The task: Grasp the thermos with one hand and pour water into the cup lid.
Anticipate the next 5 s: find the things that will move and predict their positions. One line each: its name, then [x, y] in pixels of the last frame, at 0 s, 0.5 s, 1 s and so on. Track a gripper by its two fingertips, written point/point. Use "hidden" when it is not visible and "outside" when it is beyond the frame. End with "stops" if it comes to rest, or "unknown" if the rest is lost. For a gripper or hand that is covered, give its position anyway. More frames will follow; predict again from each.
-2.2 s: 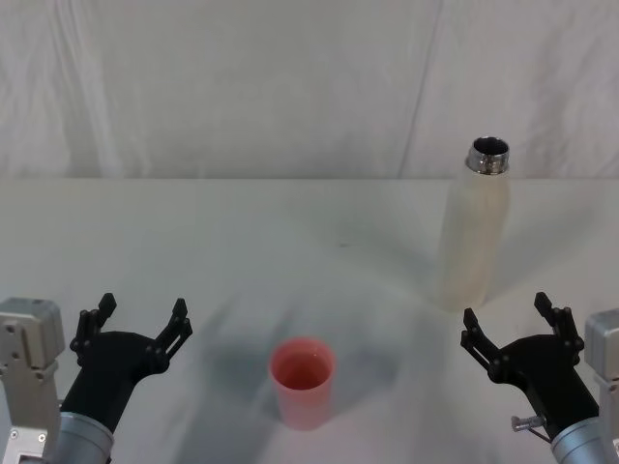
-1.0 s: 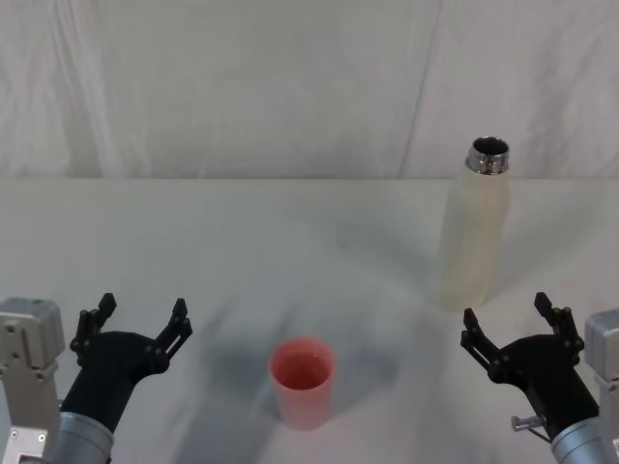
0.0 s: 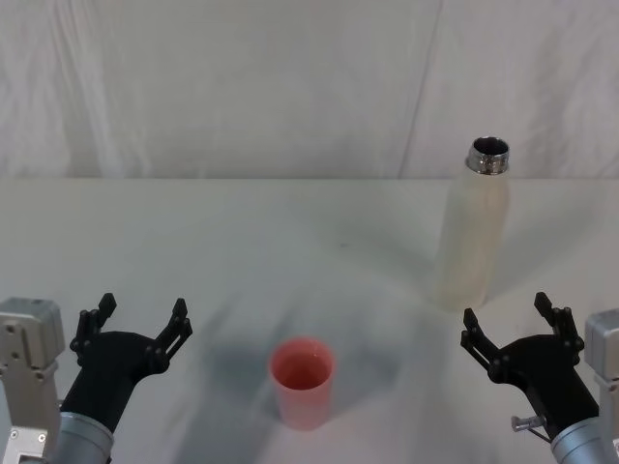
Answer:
robot's right gripper: [463, 306]/[530, 292] [463, 306]/[530, 292] [463, 306]/[530, 292] [456, 308]/[519, 293] [463, 300]/[521, 283] [470, 278]/[525, 260] [471, 258]/[522, 243] [461, 263]/[510, 249] [450, 262]/[498, 247] [442, 255]/[490, 240] [431, 249]/[479, 234]

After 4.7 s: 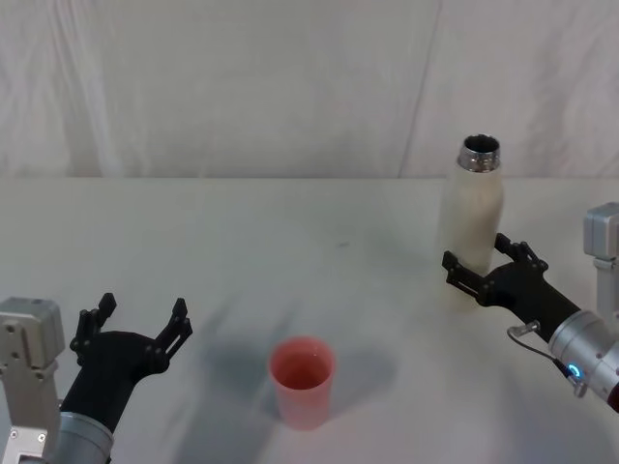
cream thermos bottle: [470, 226] [464, 224] [467, 224] [468, 224] [468, 224] [468, 224] [467, 223] [467, 218] [464, 216] [466, 213] [465, 225]
robot's right gripper: [438, 251]/[486, 236] [431, 249]/[479, 234] [429, 248]/[478, 234] [427, 244]/[475, 231] [425, 242]/[474, 229] [426, 242]/[473, 230] [426, 242]/[473, 230] [426, 239]/[472, 226] [416, 236]/[464, 212] [425, 243]/[474, 212] [432, 256]/[481, 216]

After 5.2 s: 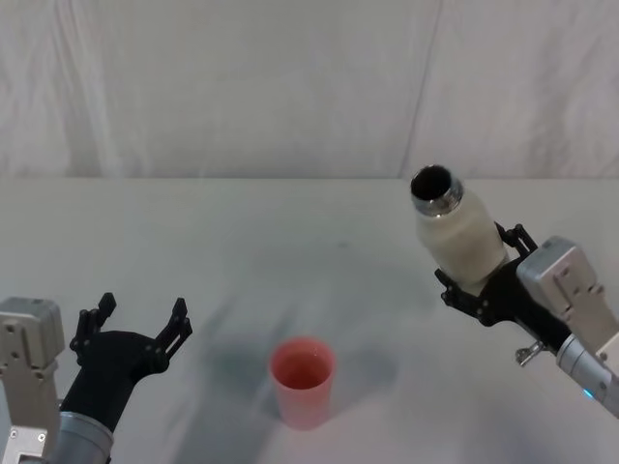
cream thermos bottle: [461, 234] [469, 253] [456, 261] [433, 264] [416, 266] [411, 270] [407, 274] [403, 278] [402, 281] [400, 283] [399, 286]
robot's right gripper: [431, 267]/[479, 224] [440, 282]/[491, 240] [436, 289]/[483, 243] [416, 287]/[456, 233] [401, 281]/[435, 226] [392, 283]/[420, 228] [399, 285]/[422, 230] [398, 288]/[417, 234] [397, 290]/[414, 237] [396, 293]/[410, 240] [396, 295]/[407, 242]

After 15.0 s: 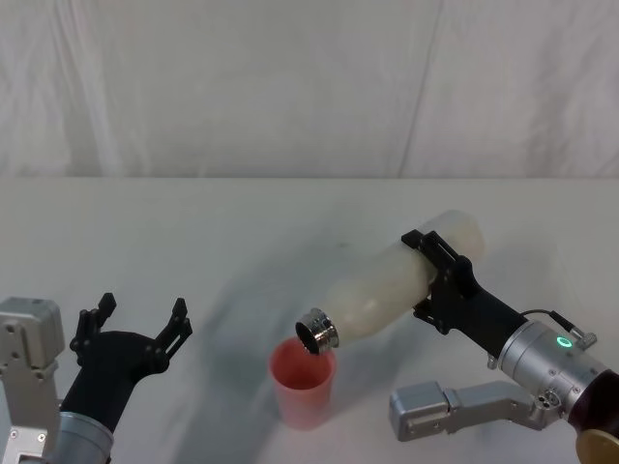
cream thermos bottle: [391, 280] [391, 280] [391, 281] [391, 282] [391, 277] [393, 268] [412, 240] [448, 224] [493, 209] [513, 207] [506, 210]
robot's right gripper: [391, 287]/[395, 236] [391, 287]/[395, 236] [390, 287]/[395, 237] [390, 288]/[395, 238] [388, 287]/[396, 235] [384, 281]/[406, 224] [392, 263]/[431, 206] [415, 254]/[462, 203] [455, 240]/[509, 204] [466, 231]/[518, 207] [459, 238]/[507, 222]

